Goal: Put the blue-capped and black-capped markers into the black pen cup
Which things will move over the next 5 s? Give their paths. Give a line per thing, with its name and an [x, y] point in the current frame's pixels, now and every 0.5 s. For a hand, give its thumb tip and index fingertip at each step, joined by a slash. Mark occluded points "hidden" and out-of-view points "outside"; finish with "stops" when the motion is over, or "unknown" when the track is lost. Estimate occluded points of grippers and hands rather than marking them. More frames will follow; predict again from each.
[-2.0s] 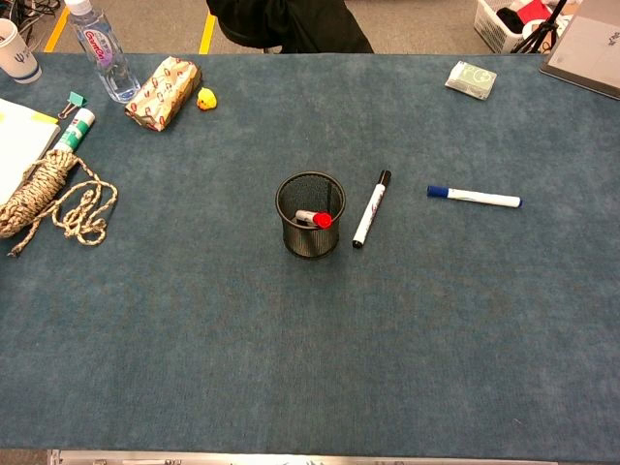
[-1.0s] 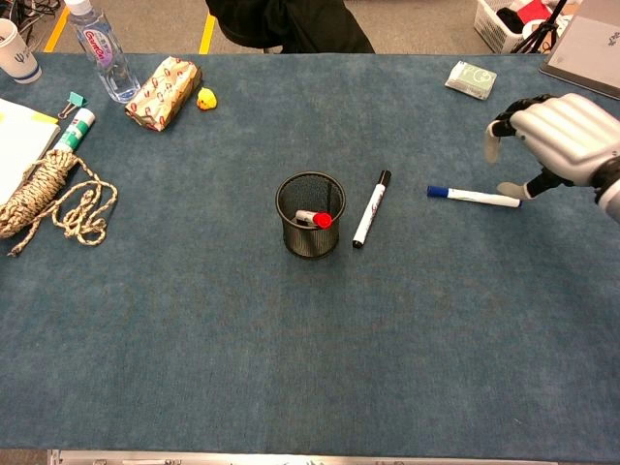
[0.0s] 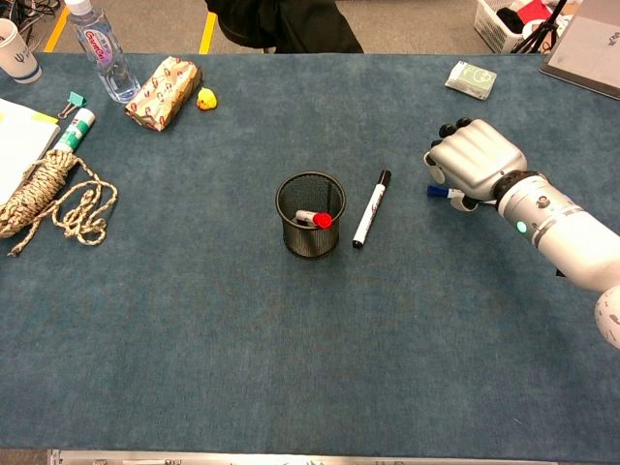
blue-capped white marker: [474, 197] [473, 197] [461, 184] [433, 156] [345, 136] [298, 168] [308, 203] [316, 214] [321, 216] stops
white five-fingered robot hand: [453, 201]/[441, 181] [449, 205]/[436, 187] [438, 194]/[428, 177] [412, 163]/[403, 143] [340, 135]/[331, 109] [292, 165]/[283, 140] [311, 190]/[271, 99] [357, 186]/[316, 102] [400, 196]/[372, 162] [395, 208]/[374, 192] [383, 210]/[366, 198]

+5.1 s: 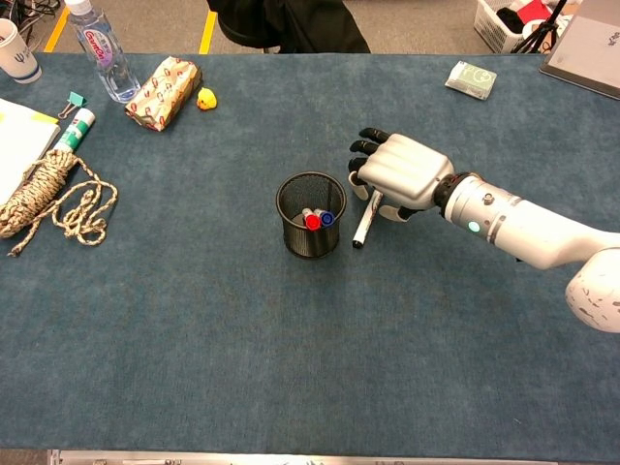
black-capped white marker: [372, 208] [378, 206] [401, 198] [460, 180] [455, 181] [455, 181] [455, 181] [444, 168] [387, 134] [336, 147] [302, 190]
white five-fingered robot hand: [381, 209]/[365, 199] [386, 206]/[375, 197] [408, 198]/[399, 189] [465, 183]/[452, 171] [449, 202]/[421, 179] [448, 213]/[426, 198] [445, 210]/[434, 201] [431, 191]/[424, 179] [380, 143]/[377, 124] [336, 150]/[332, 129] [297, 180]/[294, 161]

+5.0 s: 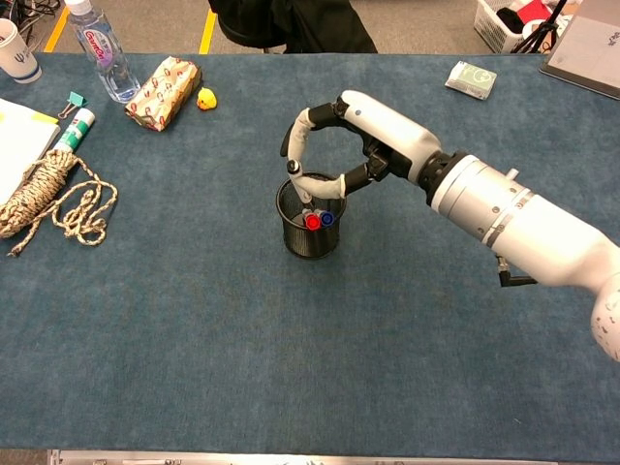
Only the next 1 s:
black-capped white marker: [302, 190] [294, 207] [294, 207]
white five-fingered robot hand: [297, 180]/[294, 161] [330, 163]/[300, 72] [536, 131]/[520, 54]

